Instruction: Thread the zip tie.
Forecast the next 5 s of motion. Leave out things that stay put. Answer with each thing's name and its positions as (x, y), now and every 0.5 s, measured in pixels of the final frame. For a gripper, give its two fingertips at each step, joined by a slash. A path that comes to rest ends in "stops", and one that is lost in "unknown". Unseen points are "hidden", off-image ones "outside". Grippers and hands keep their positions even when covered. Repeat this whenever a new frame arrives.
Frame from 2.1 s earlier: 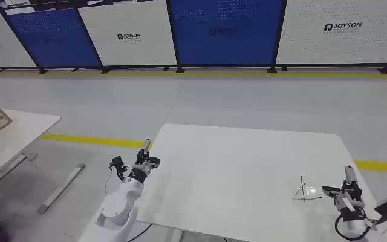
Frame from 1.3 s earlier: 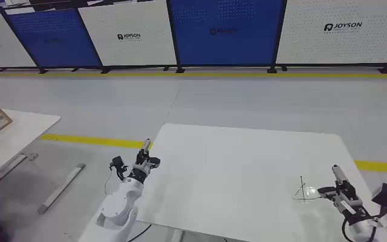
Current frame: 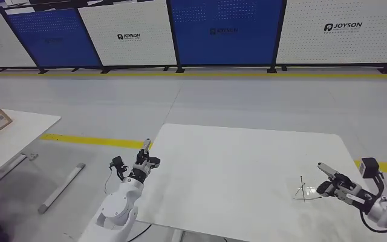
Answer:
robot's right gripper: (320, 164)/(319, 186) (310, 170)/(316, 190) (305, 171)/(314, 191) (300, 177)/(310, 192) (297, 185)/(310, 197) (310, 185)/(322, 197) (321, 185)/(335, 203) (316, 187)/(336, 205) (314, 186)/(336, 205) (309, 186)/(333, 203) (315, 192)/(326, 201)

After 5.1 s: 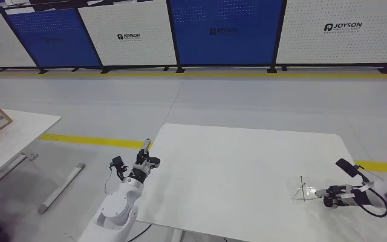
black zip tie: (308, 199) (308, 199) (311, 197) (316, 193) (312, 188) (300, 182) (286, 180) (267, 181) (252, 180) (248, 176) (245, 175)
robot's left gripper: (155, 158)/(148, 138) (155, 158)/(148, 138) (155, 158)/(148, 138) (155, 158)/(148, 138) (155, 158)/(148, 138) (155, 158)/(148, 138) (155, 158)/(148, 138) (155, 158)/(148, 138) (158, 159)/(151, 138) (188, 172)/(190, 149) (190, 174)/(189, 148)
robot's right gripper: (315, 193)/(326, 201) (316, 194)/(322, 200) (321, 195)/(322, 195) (330, 192)/(330, 192) (329, 190)/(329, 190) (306, 181)/(306, 181) (301, 180)/(301, 180) (272, 175)/(272, 175) (265, 178)/(265, 178) (258, 173)/(258, 173) (256, 170)/(256, 170)

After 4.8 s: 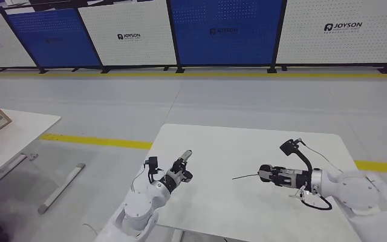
black zip tie: (246, 176) (243, 173) (239, 172) (236, 173) (233, 173) (232, 172) (231, 172) (231, 174) (231, 175) stops
robot's left gripper: (188, 172)/(190, 149) (202, 182)/(198, 152) (206, 185)/(201, 153) (219, 186)/(210, 150) (224, 190)/(215, 153) (230, 189)/(221, 152) (234, 179)/(230, 162) (233, 172)/(233, 171) (233, 183)/(229, 162) (232, 192)/(224, 154) (234, 195)/(224, 156)
robot's right gripper: (258, 173)/(258, 173) (253, 170)/(253, 170) (251, 168)/(251, 168) (244, 170)/(244, 170) (241, 171)/(241, 170) stops

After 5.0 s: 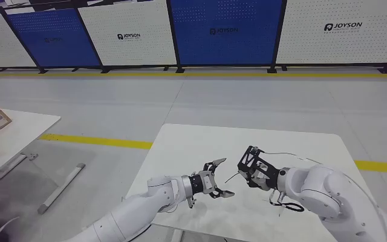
black zip tie: (234, 175) (231, 177) (229, 177) (229, 178) (229, 177) (226, 175) (223, 172) (219, 167) (216, 162) stops
robot's left gripper: (234, 195)/(224, 156) (238, 187)/(230, 163) (235, 173)/(235, 172) (237, 182)/(233, 168) (236, 175)/(235, 175) (233, 174)/(233, 174) (224, 169)/(224, 169) (224, 168)/(224, 167) (218, 160)/(218, 160) stops
robot's right gripper: (239, 171)/(239, 171) (237, 173)/(238, 173) (237, 173)/(237, 172) (237, 173)/(237, 172) (237, 173)/(237, 172) (237, 175)/(244, 165) (244, 177)/(263, 160) (244, 177)/(262, 162) (246, 175)/(258, 171) (253, 171)/(253, 177) (252, 163)/(249, 177)

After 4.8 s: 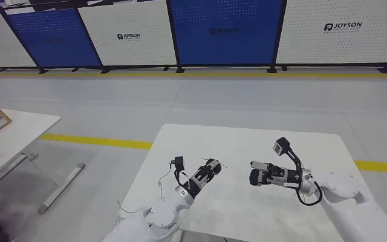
black zip tie: (215, 161) (217, 161) (219, 162) (221, 162) (221, 163) (222, 164) (222, 165) (221, 167) stops
robot's left gripper: (218, 160)/(218, 159) (220, 159)/(220, 159) (222, 160)/(222, 160) (224, 160)/(224, 160) (224, 161)/(224, 161) (225, 163)/(225, 162) (225, 163)/(225, 163) (221, 171)/(226, 162) (222, 177)/(222, 158) (223, 172)/(223, 157) (225, 166)/(225, 166)
robot's right gripper: (252, 163)/(249, 177) (252, 157)/(245, 180) (250, 153)/(242, 182) (248, 151)/(240, 185) (239, 156)/(234, 180) (233, 160)/(231, 174) (231, 167)/(231, 167) (232, 164)/(232, 165) (230, 169)/(230, 169) stops

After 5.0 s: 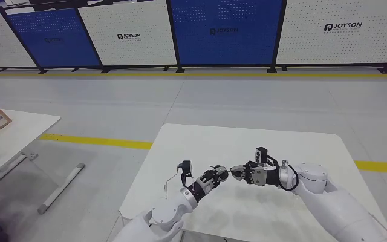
robot's right gripper: (230, 169)/(230, 169) (232, 162)/(231, 172) (246, 151)/(243, 180) (239, 158)/(244, 182) (240, 160)/(243, 181) (235, 167)/(236, 174) (234, 166)/(235, 172) (233, 169)/(234, 171) stops

